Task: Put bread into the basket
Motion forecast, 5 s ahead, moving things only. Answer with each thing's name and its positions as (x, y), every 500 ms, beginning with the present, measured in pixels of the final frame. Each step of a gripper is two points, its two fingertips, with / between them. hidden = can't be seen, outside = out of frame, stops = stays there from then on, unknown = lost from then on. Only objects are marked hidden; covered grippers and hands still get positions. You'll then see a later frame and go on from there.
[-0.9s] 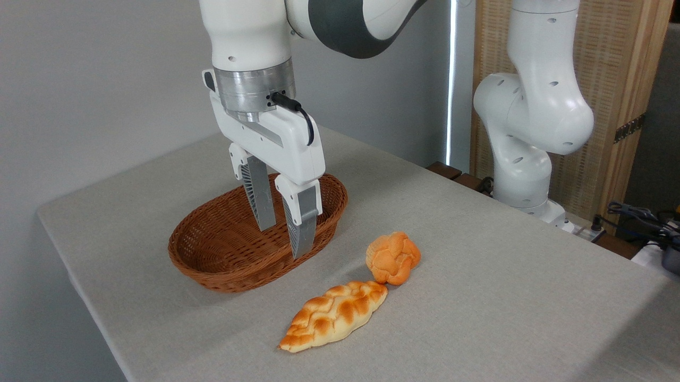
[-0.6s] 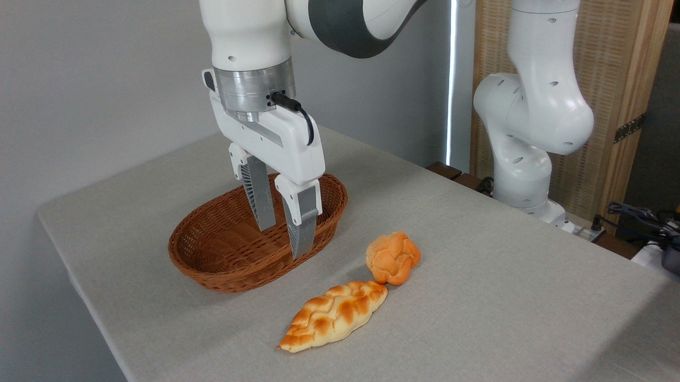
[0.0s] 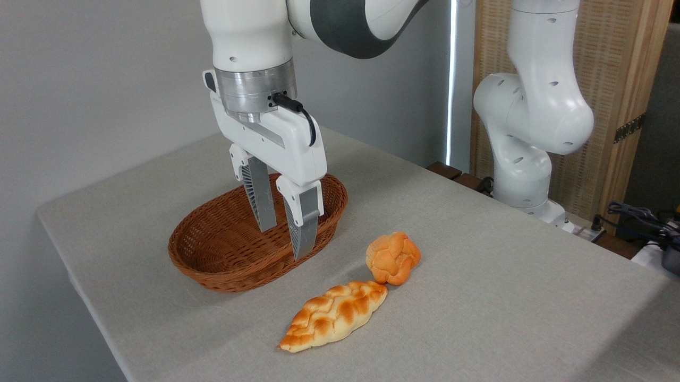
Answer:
round knotted bread roll: (393, 258) (393, 258) (393, 258) (393, 258) (393, 258) (393, 258) (387, 255) (370, 246) (354, 237) (318, 228) (254, 220)
robot gripper: (267, 230)/(300, 258) (273, 229)/(308, 259) (297, 230)/(333, 257) (337, 240)/(372, 268) (367, 249)/(402, 277) (378, 254)/(409, 276) (375, 249)/(400, 266) (359, 238)/(382, 256) (342, 226)/(364, 245) (306, 213)/(329, 233) (240, 196)/(267, 219)

